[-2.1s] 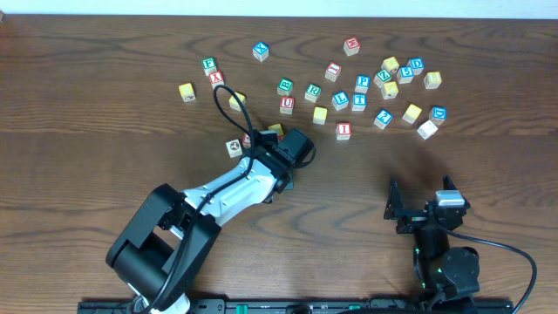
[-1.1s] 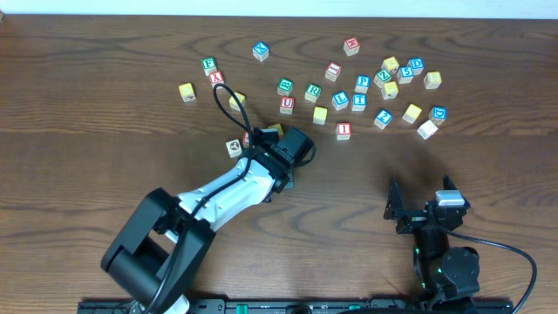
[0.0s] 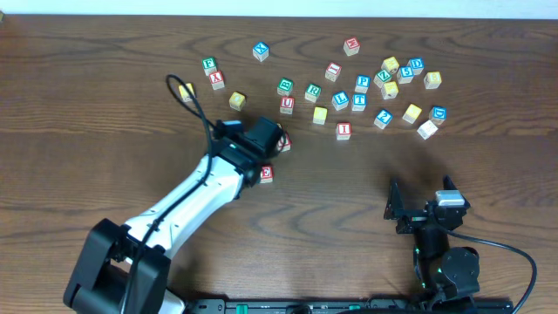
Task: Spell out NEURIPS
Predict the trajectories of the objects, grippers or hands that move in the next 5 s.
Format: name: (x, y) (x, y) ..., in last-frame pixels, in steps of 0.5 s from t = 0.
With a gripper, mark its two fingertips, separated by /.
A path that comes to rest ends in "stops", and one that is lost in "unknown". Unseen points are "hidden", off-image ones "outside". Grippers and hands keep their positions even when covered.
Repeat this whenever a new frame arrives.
left gripper: (228, 167)/(248, 167) (225, 167)/(240, 167) (230, 171)/(240, 171) (231, 171)/(240, 171) (233, 173)/(241, 173) (234, 174)/(242, 174) (236, 175)/(243, 175) (237, 175)/(245, 175) (238, 175)/(246, 175) (239, 172)/(247, 172) (241, 171)/(249, 171)

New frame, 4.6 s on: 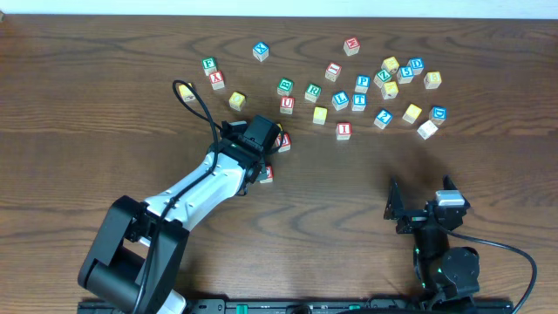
left gripper: (240, 171)/(248, 171) (241, 172)/(249, 172) (242, 172)/(250, 172) (242, 168)/(250, 168) (244, 163)/(253, 161) (247, 162)/(256, 160) (249, 166)/(258, 165) (250, 166)/(259, 166) (246, 170)/(255, 169) (238, 176)/(248, 176) (245, 187)/(255, 186)

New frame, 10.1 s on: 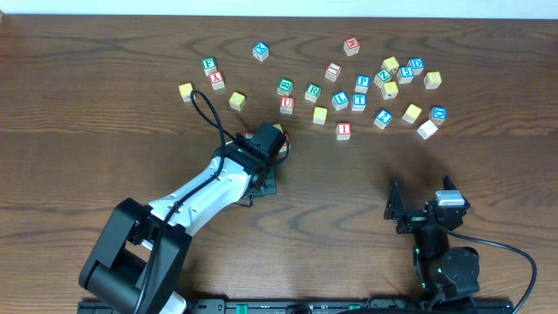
left gripper: (252, 184)/(262, 183) (251, 187)/(260, 186) (243, 190)/(254, 190) (232, 171)/(247, 171) (259, 140)/(275, 140) (275, 135)/(292, 135) (275, 137)/(296, 137) (275, 138)/(296, 139) (275, 139)/(297, 141) stops

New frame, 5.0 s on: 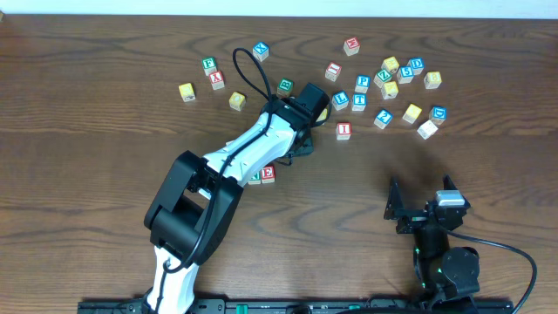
left gripper: (274, 142)/(296, 144) (274, 143)/(295, 143) (274, 143)/(294, 142) (274, 143)/(293, 141) (274, 143)/(292, 141) (276, 143)/(291, 141) (276, 143)/(291, 141) (277, 141)/(293, 140) (282, 143)/(298, 143) (289, 159)/(305, 159) (289, 169)/(305, 169)

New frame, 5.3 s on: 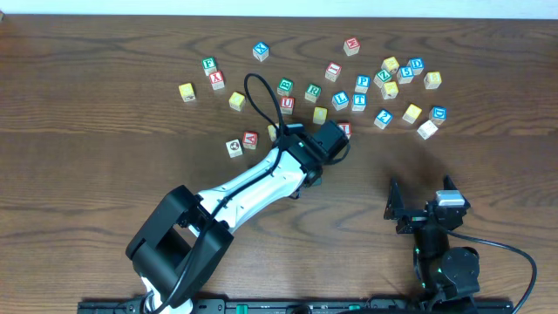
left gripper: (286, 172)/(302, 172) (285, 174)/(301, 174) (283, 174)/(299, 174) (276, 171)/(292, 171) (276, 171)/(292, 171) (277, 172)/(292, 172) (277, 173)/(293, 173) (277, 174)/(293, 174) (276, 175)/(293, 175) (275, 175)/(295, 175) (275, 164)/(297, 164)

